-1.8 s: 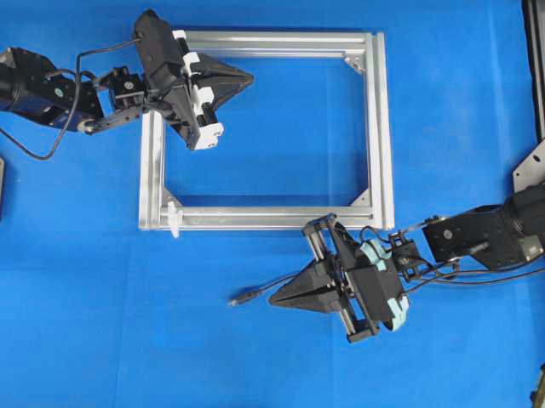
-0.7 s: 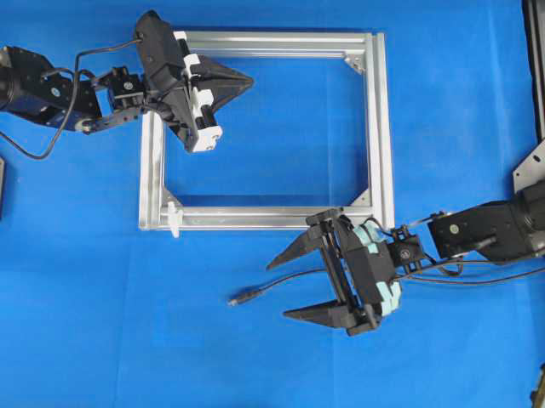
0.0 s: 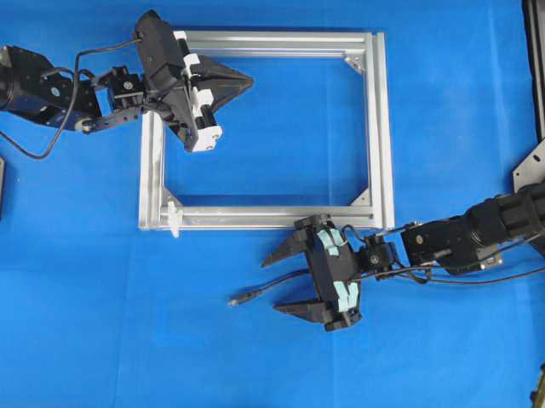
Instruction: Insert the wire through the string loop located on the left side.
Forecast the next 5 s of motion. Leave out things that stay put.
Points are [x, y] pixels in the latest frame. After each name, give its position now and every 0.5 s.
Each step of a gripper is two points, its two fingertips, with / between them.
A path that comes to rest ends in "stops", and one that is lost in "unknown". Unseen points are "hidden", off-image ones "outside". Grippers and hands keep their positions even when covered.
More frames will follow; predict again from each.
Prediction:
black wire with plug: [386, 275] [385, 277] [384, 279] [383, 278] [383, 277] [383, 277] [383, 278] [383, 276] [382, 246] [375, 237] [365, 243]
robot's right gripper: [277, 315]/[266, 267] [270, 291]/[270, 290] [271, 291]/[270, 290] [273, 291]/[272, 290] [275, 291]/[274, 290] [274, 291]/[274, 290] [275, 292]/[275, 291] [274, 289]/[273, 288] [267, 223]/[267, 222] [267, 220]/[267, 219] [238, 222]/[238, 221]

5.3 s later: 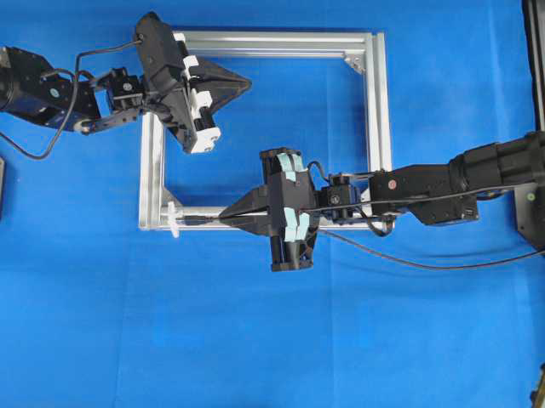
black wire with plug: [359, 247] [359, 247] [359, 247] [359, 247] [354, 247] [338, 251] stops
robot's left gripper: [250, 82]/[251, 85] [250, 82]/[251, 85] [250, 82]/[251, 85] [250, 82]/[251, 85] [250, 82]/[251, 85] [249, 82]/[251, 85] [248, 83]/[249, 86] [190, 91]/[191, 94] [143, 93]/[144, 97] [149, 153]/[150, 156] [143, 198]/[143, 202]
robot's right gripper: [224, 223]/[224, 222] [224, 222]/[224, 221] [224, 221]/[224, 220] [224, 221]/[224, 220] [215, 222]/[215, 221] [181, 220]/[181, 219] stops

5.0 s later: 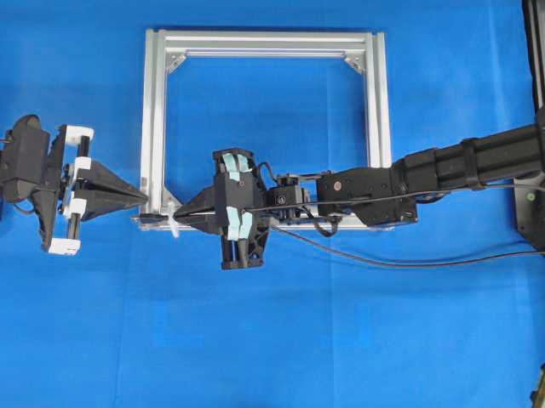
black wire with plug: [337, 251] [337, 251] [337, 251] [337, 251] [337, 251] [337, 251] [337, 251] [337, 251] [334, 253] [320, 256] [306, 258]
robot's left gripper: [143, 198]/[143, 202] [144, 194]/[142, 209] [147, 180]/[139, 238] [160, 193]/[153, 247] [160, 194]/[153, 247] [161, 194]/[154, 247] [160, 217]/[159, 224] [160, 216]/[159, 224] [160, 217]/[159, 224] [148, 214]/[146, 222] [101, 215]/[99, 222]
robot's right gripper: [177, 220]/[177, 219] [176, 220]/[176, 219] [177, 220]/[177, 219] [177, 220]/[177, 219] [176, 219]/[176, 218] [177, 219]/[177, 218] [177, 219]/[177, 218] [177, 218]/[177, 217] [181, 244]/[182, 188] stops

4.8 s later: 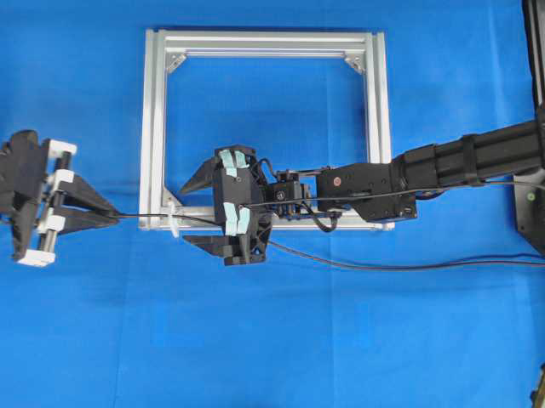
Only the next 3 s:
black wire with plug: [313, 258] [296, 258] [290, 258] [290, 258] [293, 261] [300, 260] [304, 258]
robot's left gripper: [119, 214]/[118, 222] [74, 213]/[72, 221] [67, 211]/[65, 219] [68, 213]/[66, 221] [71, 212]/[69, 220] [80, 203]/[63, 253] [78, 195]/[58, 254]
robot's right gripper: [181, 243]/[183, 188] [181, 243]/[182, 188] [181, 243]/[182, 188] [180, 243]/[182, 187] [179, 243]/[180, 187] [174, 243]/[176, 186] [170, 238]/[172, 179]

